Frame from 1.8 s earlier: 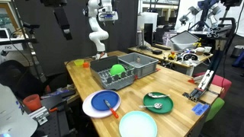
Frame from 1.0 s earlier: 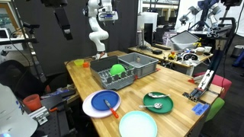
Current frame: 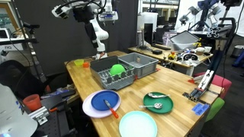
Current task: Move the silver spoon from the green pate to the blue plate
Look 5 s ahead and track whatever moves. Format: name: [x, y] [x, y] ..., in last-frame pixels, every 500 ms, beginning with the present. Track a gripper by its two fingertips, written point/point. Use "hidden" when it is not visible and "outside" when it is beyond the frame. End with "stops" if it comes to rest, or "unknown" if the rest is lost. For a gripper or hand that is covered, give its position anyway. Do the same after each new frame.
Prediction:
gripper: [97, 47]/[94, 43] [97, 46]/[94, 43] [107, 52]/[104, 48] [119, 64]/[114, 59] [121, 65]/[117, 60] [121, 66]/[117, 60] [131, 74]/[128, 67] [148, 81]/[144, 73] [159, 87]/[153, 79] [161, 98]/[156, 89] [158, 103]/[153, 94]

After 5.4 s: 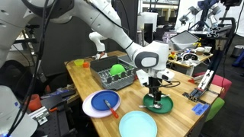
silver spoon: [152, 106] [152, 106] [152, 106] [152, 106] [152, 106] [152, 106] [153, 105] [153, 102] [154, 101] [155, 95] [156, 88]
gripper: [155, 104]/[151, 94] [155, 106]/[150, 96] [156, 108]/[151, 98] [156, 109]/[152, 99] [156, 109]/[152, 99] [154, 109]/[150, 100] [153, 107]/[150, 101] [152, 105]/[151, 103] [153, 104]/[153, 104] [158, 99]/[157, 98] [155, 91]/[155, 91]

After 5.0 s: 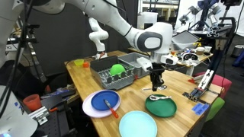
silver spoon: [156, 88] [144, 87] [139, 84] [132, 91] [127, 94] [121, 95] [116, 96] [113, 95] [110, 95] [104, 100] [99, 104]
gripper: [155, 91]/[155, 91] [141, 90]/[141, 89] [138, 87]/[138, 87] [134, 92]/[134, 92] [124, 95]/[124, 95] [124, 95]/[123, 95] [117, 97]/[116, 97] [112, 98]/[111, 98] [112, 98]/[111, 98] [106, 102]/[105, 103] [99, 108]/[98, 108]

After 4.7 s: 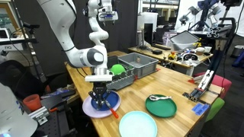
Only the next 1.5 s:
gripper: [101, 107]/[100, 107] [100, 106]/[100, 106] [103, 106]/[97, 106] [107, 99]/[95, 101]

